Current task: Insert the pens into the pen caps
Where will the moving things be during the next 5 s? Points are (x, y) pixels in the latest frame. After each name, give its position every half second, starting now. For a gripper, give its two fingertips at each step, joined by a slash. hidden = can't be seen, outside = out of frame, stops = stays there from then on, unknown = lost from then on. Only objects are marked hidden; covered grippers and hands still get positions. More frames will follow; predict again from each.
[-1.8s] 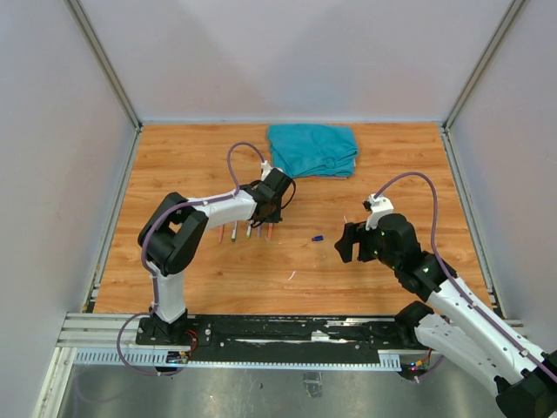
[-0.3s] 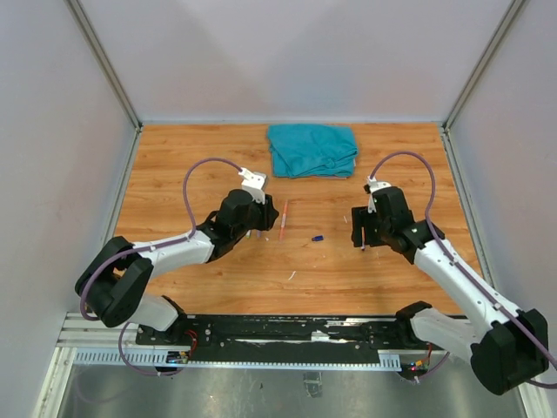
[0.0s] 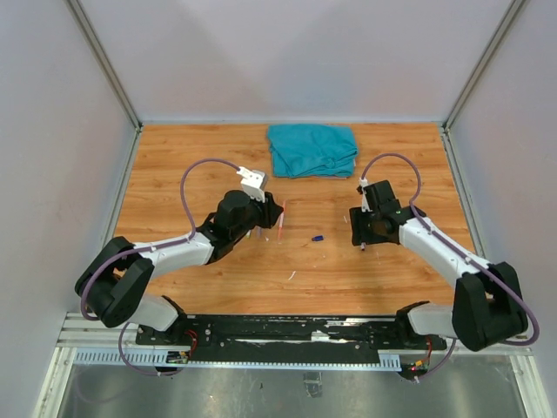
white pen: (359, 236) (359, 236) (359, 236) (358, 236) (350, 223) (320, 211) (301, 204) (294, 205) (290, 207) (288, 208) (283, 205)
robot's left gripper: (275, 205)/(282, 207) (274, 207)/(280, 209) (274, 207)/(280, 209) (274, 207)/(280, 209) (274, 206)/(281, 208) (285, 210)/(291, 214) (289, 212)/(295, 218) (291, 214)/(295, 218) (292, 215)/(294, 217) (293, 216)/(293, 217) (284, 211)/(285, 212)
robot's right gripper: (354, 241)/(370, 239) (353, 235)/(365, 234) (354, 239)/(364, 238) (358, 238)/(360, 238) (350, 223)/(352, 223) (317, 212)/(318, 212) (301, 206)/(302, 205) (291, 205)/(292, 205) (287, 210)/(287, 210) (287, 212)/(293, 209) (314, 220)/(328, 215)

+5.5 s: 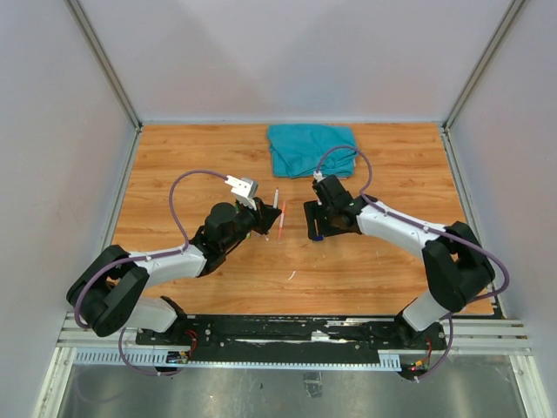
white pen: (275, 202) (275, 202) (275, 202) (275, 202) (270, 200) (259, 198) stops
blue pen cap: (318, 238) (318, 238) (318, 238) hidden hidden hidden hidden (311, 263) stops
robot's left gripper: (279, 209)/(280, 209) (278, 209)/(279, 209) (278, 209)/(279, 209) (278, 209)/(280, 209) (277, 207)/(278, 208) (261, 203)/(263, 203) stops
robot's right gripper: (310, 235)/(330, 231) (310, 240)/(326, 237) (310, 240)/(325, 237) (314, 239)/(323, 237) (314, 247)/(322, 243) (308, 269)/(312, 261) (307, 271)/(314, 256) (300, 254)/(319, 239) (302, 247)/(327, 250) (305, 257)/(325, 262) (307, 260)/(317, 264)

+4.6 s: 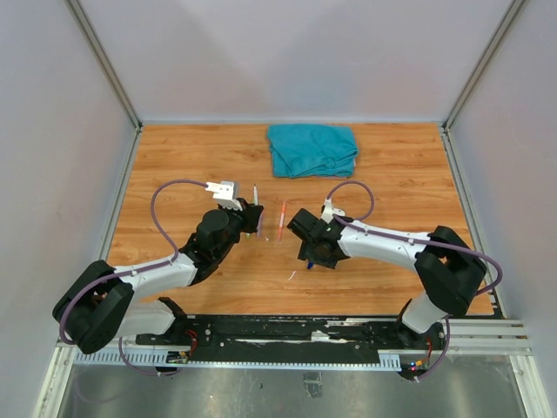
white pen: (256, 198) (256, 198) (256, 198) (257, 198) (258, 198) (271, 203) (282, 209) (285, 213) stops
blue pen cap: (311, 263) (311, 263) (311, 263) hidden hidden (315, 212) (311, 202) (302, 191) (292, 191) stops
robot's left gripper: (260, 205)/(261, 205) (260, 205)/(261, 205) (260, 205)/(261, 205) (260, 205)/(261, 205) (262, 206)/(263, 206) (270, 207)/(272, 207) (288, 219)/(290, 220) stops
robot's right gripper: (306, 258)/(323, 263) (307, 262)/(317, 264) (309, 263)/(315, 265) (310, 259)/(313, 260) (305, 237)/(308, 236) (317, 220)/(320, 219) (309, 205)/(311, 204) (298, 193)/(300, 192) (289, 192)/(290, 190) stops

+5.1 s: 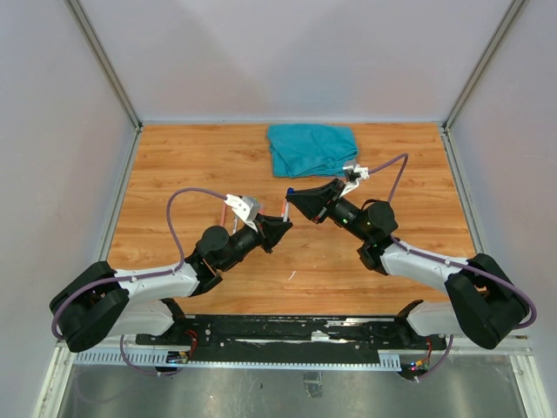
white pen: (285, 213) (285, 213) (285, 213) (285, 213) (286, 217) (286, 222) (284, 230) (284, 233) (284, 227) (283, 222) (284, 219)
blue pen cap: (290, 192) (290, 192) (290, 193) (289, 194) (289, 199) (289, 206) (288, 215) (288, 219) (285, 214) (283, 209) (282, 206)
robot's left gripper: (291, 221)/(292, 222) (290, 221)/(292, 222) (290, 221)/(292, 222) (290, 221)/(292, 222) (291, 223)/(292, 224) (288, 231)/(289, 232) (288, 237)/(289, 238) (288, 242)/(289, 243) (287, 245)/(288, 246) (290, 246)/(291, 247) (290, 226)/(292, 227)
robot's right gripper: (288, 194)/(289, 192) (288, 194)/(289, 193) (288, 195)/(289, 193) (287, 196)/(289, 194) (287, 202)/(288, 201) (286, 212)/(287, 210) (285, 220)/(287, 218) (285, 226)/(287, 224) (281, 230)/(283, 228) (284, 231)/(287, 229) (305, 231)/(318, 221)

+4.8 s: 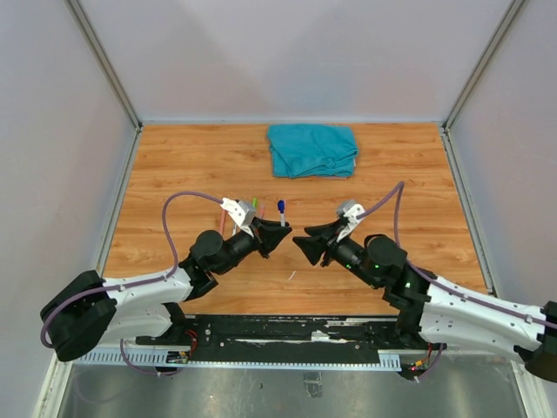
white pen: (283, 219) (286, 219) (287, 219) (287, 219) (287, 219) (288, 219) (287, 223) (281, 235) (278, 244) (284, 235) (289, 222)
robot's left gripper: (290, 226)/(291, 227) (293, 226)/(294, 227) (294, 226)/(295, 227) (294, 227)/(295, 228) (294, 226)/(295, 227) (295, 226)/(296, 227) (294, 229)/(295, 230) (285, 247)/(286, 248) (281, 252)/(282, 253) (289, 245)/(290, 246) (296, 228)/(297, 229)
robot's right gripper: (294, 236)/(304, 228) (308, 219)/(318, 211) (290, 220)/(295, 215) (287, 220)/(291, 216) (287, 208)/(298, 196) (282, 203)/(289, 196) (281, 207)/(282, 206) (277, 227)/(278, 226) (275, 232)/(276, 231) (279, 223)/(283, 221) (296, 216)/(312, 206)

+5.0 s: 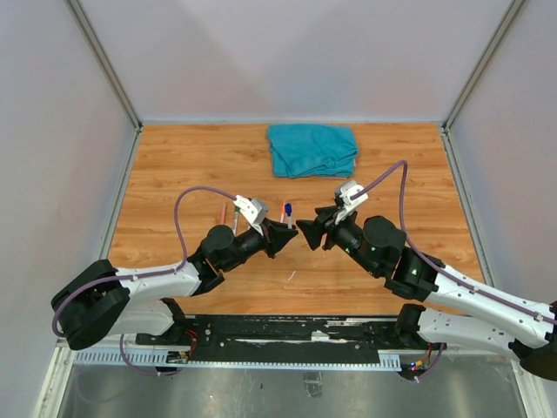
white pen: (290, 221) (290, 220) (290, 220) (290, 220) (300, 215) (302, 218) (299, 227) stops
blue pen cap: (288, 209) (289, 208) (289, 208) (289, 207) (298, 199) (300, 201) hidden hidden hidden hidden hidden
robot's left gripper: (296, 229)/(297, 230) (297, 228)/(298, 229) (297, 228)/(298, 229) (297, 228)/(298, 229) (288, 219)/(299, 228) (269, 212)/(283, 216) (263, 205)/(278, 209) (262, 206)/(278, 209) (263, 206)/(278, 210) (263, 206)/(279, 210) (257, 203)/(276, 207)
robot's right gripper: (298, 220)/(314, 209) (298, 223)/(307, 217) (288, 222)/(293, 218) (287, 221)/(289, 220) (300, 214)/(301, 213) (303, 217)/(304, 216) (299, 224)/(300, 224) (299, 227)/(300, 227) (296, 227)/(299, 228) (296, 226)/(303, 227) (296, 223)/(316, 222)

